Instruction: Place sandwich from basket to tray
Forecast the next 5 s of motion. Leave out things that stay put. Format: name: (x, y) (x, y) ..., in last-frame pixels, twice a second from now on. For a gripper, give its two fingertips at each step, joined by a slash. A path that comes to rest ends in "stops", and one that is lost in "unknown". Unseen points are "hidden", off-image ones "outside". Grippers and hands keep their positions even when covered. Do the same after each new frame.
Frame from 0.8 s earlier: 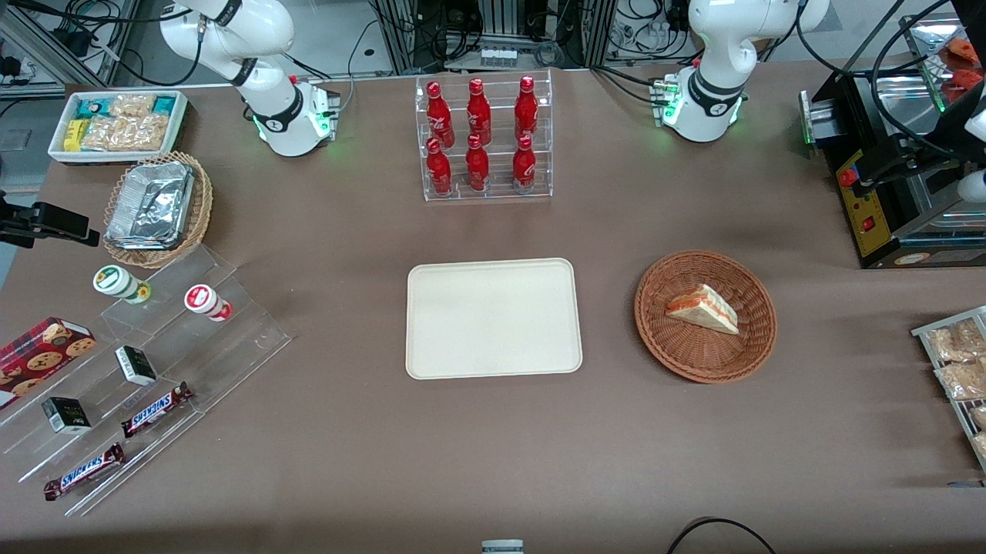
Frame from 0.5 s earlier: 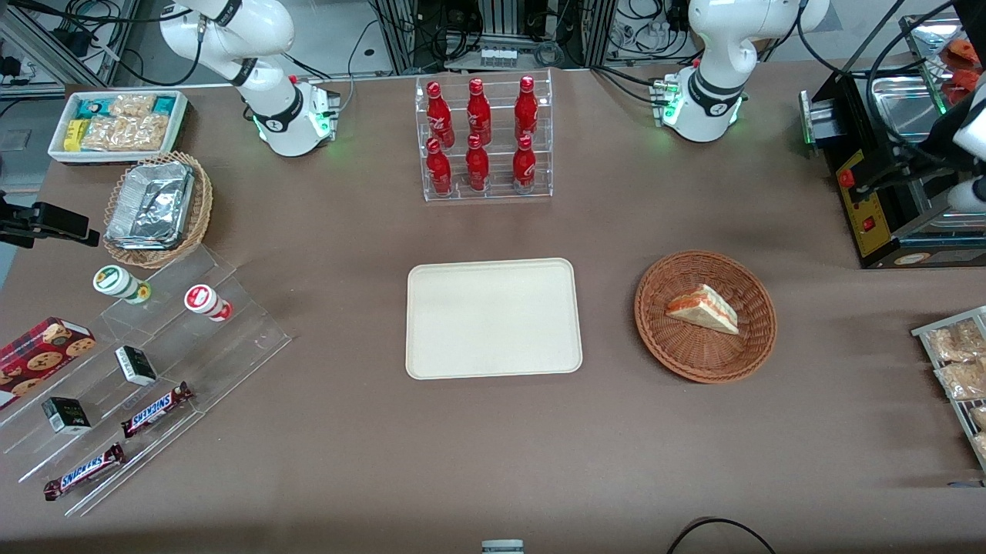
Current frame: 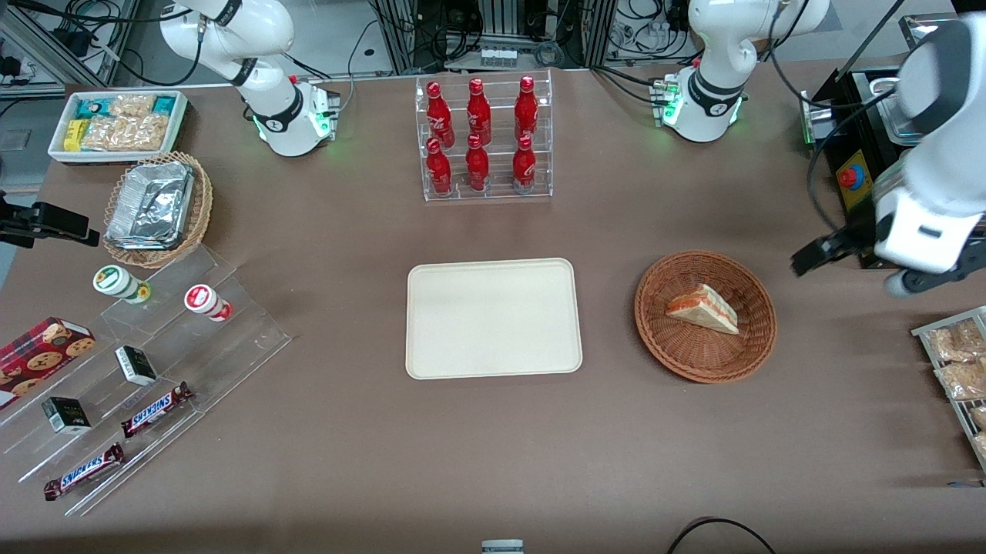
triangular sandwich: (703, 309) (703, 309) (703, 309) (703, 309) (703, 310) (703, 311) (710, 308) (692, 295) (589, 303) (535, 306) (500, 309)
gripper: (795, 274)/(844, 252) (738, 316)/(756, 279) (722, 316)/(731, 278) (712, 321)/(718, 283) (705, 326)/(711, 289) (690, 317)/(694, 297) (698, 309)/(701, 298) (691, 283)/(696, 276) (570, 277)/(578, 272) (499, 270)/(507, 268) (491, 279)/(499, 279)

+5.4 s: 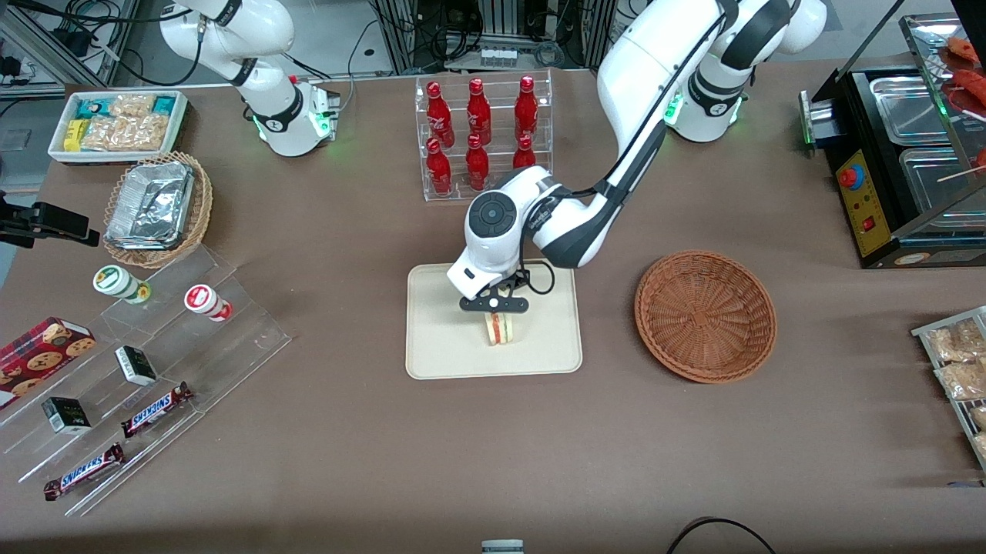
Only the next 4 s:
gripper: (493, 290)/(501, 290) (491, 298)/(499, 299) (481, 301)/(502, 303) (477, 287)/(523, 286) (590, 264)/(646, 247) (747, 230)/(811, 218) (845, 193)/(914, 195) (854, 187)/(924, 189) (853, 193)/(924, 194)

